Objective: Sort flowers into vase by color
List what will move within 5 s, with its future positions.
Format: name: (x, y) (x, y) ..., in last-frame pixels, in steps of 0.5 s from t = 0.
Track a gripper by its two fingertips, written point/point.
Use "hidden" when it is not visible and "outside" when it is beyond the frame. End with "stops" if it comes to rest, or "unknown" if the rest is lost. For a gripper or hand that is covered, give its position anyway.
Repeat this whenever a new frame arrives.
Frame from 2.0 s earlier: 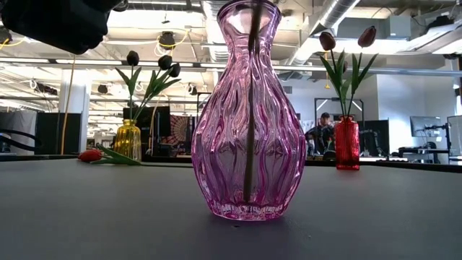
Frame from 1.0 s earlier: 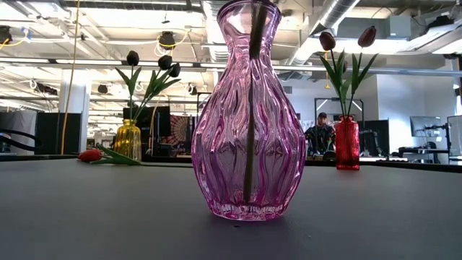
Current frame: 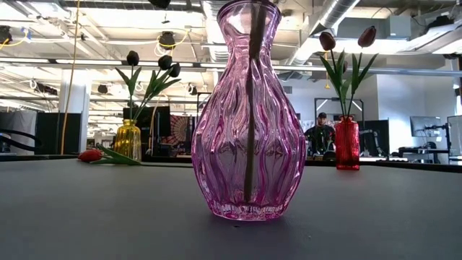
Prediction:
red tulip with green leaves: (130, 158) (130, 158) (130, 158) (130, 158) (130, 158) (130, 158) (129, 158) (138, 141) (167, 99) (190, 73) (207, 74)
green tulip stem: (255, 47) (249, 87) (249, 99) stops
robot's left gripper: outside outside (195, 29)/(187, 19) (175, 109)/(172, 111) (164, 137)/(160, 141) (160, 156)/(156, 159) (148, 169)/(145, 170) (166, 148)/(165, 148) (211, 59)/(211, 59) (220, 51)/(220, 51) (237, 62)/(237, 62)
robot's right gripper: outside outside outside outside outside outside outside outside (378, 26)/(359, 31) (318, 63)/(302, 50) (264, 56)/(254, 42)

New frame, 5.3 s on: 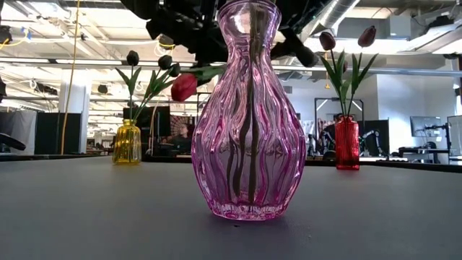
red tulip with green leaves: (217, 74) (214, 73) (217, 59) (245, 22) (250, 14) (253, 10) (253, 9) (253, 9) (253, 6) hidden hidden
robot's left gripper: (239, 59)/(239, 59) (238, 60)/(238, 60) (237, 64)/(238, 61) (224, 23)/(224, 12) (225, 1)/outside outside outside outside outside outside outside
robot's right gripper: (259, 64)/(250, 51) (252, 68)/(246, 60) (254, 70)/(253, 69) (276, 48)/(276, 48) (249, 11)/(248, 12) (238, 14)/(238, 15) (238, 13)/(238, 14) (237, 13)/(237, 15) (238, 11)/(238, 14) outside/(268, 12) outside/(315, 2)

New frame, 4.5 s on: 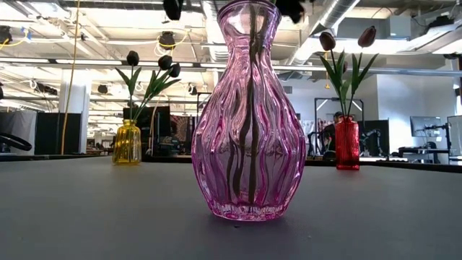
red tulip with green leaves: hidden hidden hidden (232, 6) (238, 37) (241, 56) (244, 68) (246, 81) stops
robot's left gripper: outside outside outside outside outside outside outside (193, 1)/outside (157, 13)/outside (154, 1)/outside (137, 31)/(132, 25)
robot's right gripper: outside/(264, 12) outside/(313, 1) outside/(322, 11) outside/(321, 6) outside/(320, 6) outside/(320, 5) outside/(320, 5) outside/(320, 6) outside/(321, 7) outside/(318, 4) (318, 16)/(313, 27)

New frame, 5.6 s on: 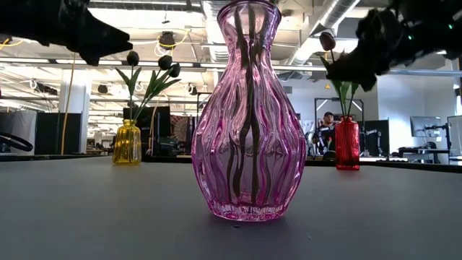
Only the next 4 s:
robot's left gripper: (132, 46)/(129, 39) (134, 64)/(132, 56) (134, 75)/(131, 68) (133, 80)/(130, 73) (129, 96)/(126, 91) (128, 100)/(124, 96) stops
robot's right gripper: (326, 65)/(325, 73) (337, 86)/(337, 91) (345, 98)/(345, 99) (349, 106)/(349, 107) stops

